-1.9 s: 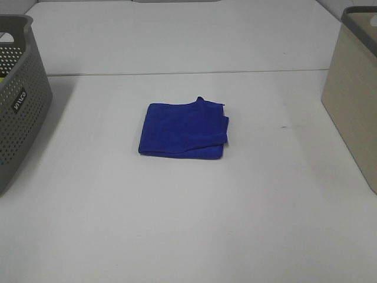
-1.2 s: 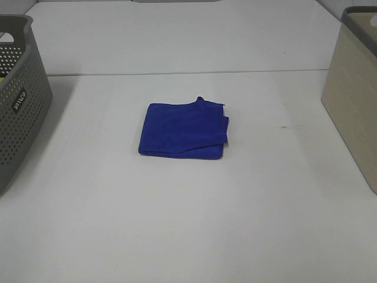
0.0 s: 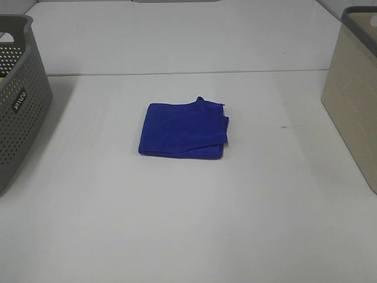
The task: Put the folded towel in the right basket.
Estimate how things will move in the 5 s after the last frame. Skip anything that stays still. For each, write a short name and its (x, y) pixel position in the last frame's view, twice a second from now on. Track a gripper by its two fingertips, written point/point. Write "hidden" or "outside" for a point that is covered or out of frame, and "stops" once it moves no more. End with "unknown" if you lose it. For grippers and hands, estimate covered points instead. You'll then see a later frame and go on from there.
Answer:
black robot gripper: outside outside outside outside outside outside outside outside (211, 75)/(253, 96) (215, 113)/(255, 129) (204, 115)/(241, 135)

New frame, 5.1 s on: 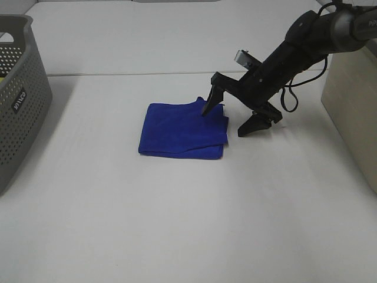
folded blue towel: (183, 130) (160, 130) (153, 137) (225, 37) hidden hidden hidden hidden hidden hidden hidden
black robot gripper: (203, 115)/(239, 136) (171, 130)/(187, 135) (170, 138)/(177, 137) (229, 19)/(233, 21) outside outside outside outside outside outside outside

